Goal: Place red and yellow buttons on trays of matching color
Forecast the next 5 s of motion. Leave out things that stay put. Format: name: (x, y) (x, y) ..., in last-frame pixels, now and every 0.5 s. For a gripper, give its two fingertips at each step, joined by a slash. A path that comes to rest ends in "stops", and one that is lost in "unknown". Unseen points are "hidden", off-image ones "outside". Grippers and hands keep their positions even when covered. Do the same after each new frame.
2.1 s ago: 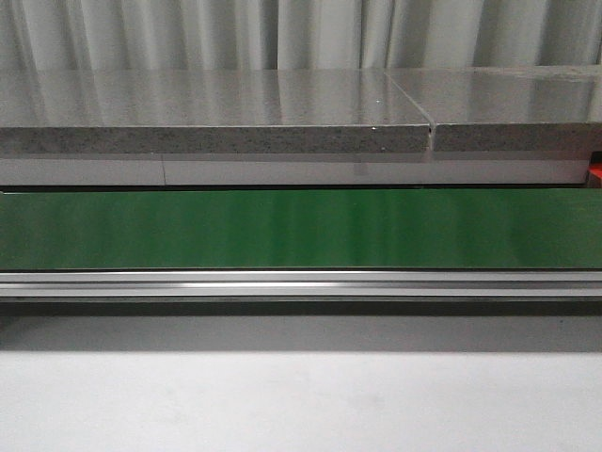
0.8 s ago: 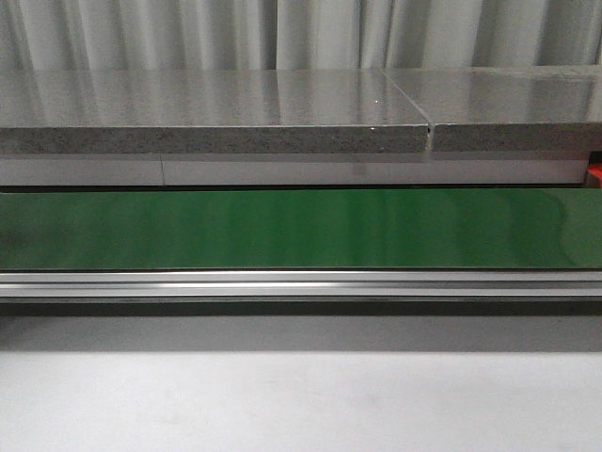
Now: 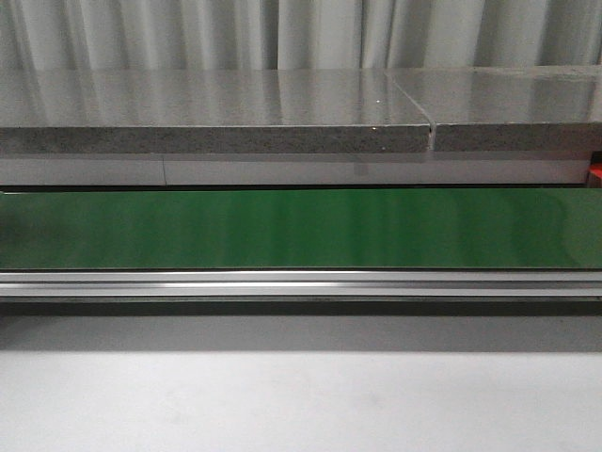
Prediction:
red mushroom push button: hidden (2, 196) (19, 192) (51, 191) (84, 191) (118, 191) (152, 190) (185, 190) (217, 190) (252, 190) (288, 189)

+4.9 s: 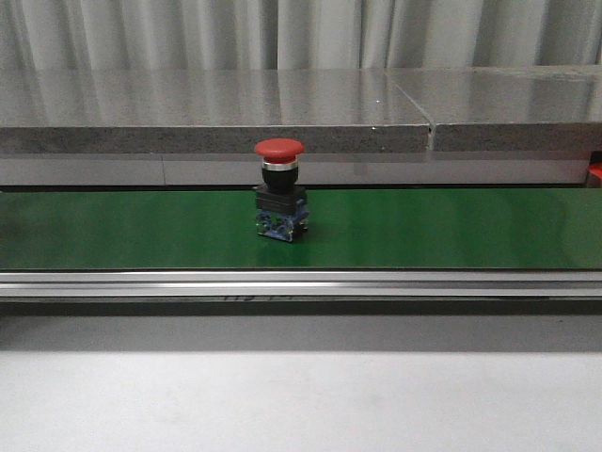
red mushroom push button: (281, 189) (315, 189) (349, 189) (384, 189) (418, 189) (453, 188) (488, 188) (524, 188) (560, 189) hidden hidden
yellow mushroom push button: hidden hidden hidden (2, 195) (20, 192) (51, 191) (84, 191) (117, 190) (150, 190) (184, 190) (218, 190)
robot's right gripper: outside outside outside outside outside outside outside outside (551, 161)/outside (590, 146)/outside outside

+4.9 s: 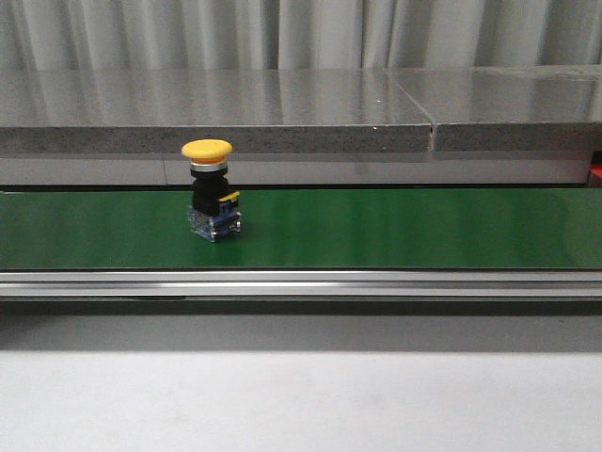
yellow mushroom push button: (212, 190) (245, 190) (277, 190) (308, 190) (342, 189) (379, 189) (414, 189) (447, 171) hidden hidden hidden
robot's right gripper: outside outside outside outside outside (566, 126)/outside (451, 169)/(497, 160) (439, 179)/(463, 175) outside outside outside

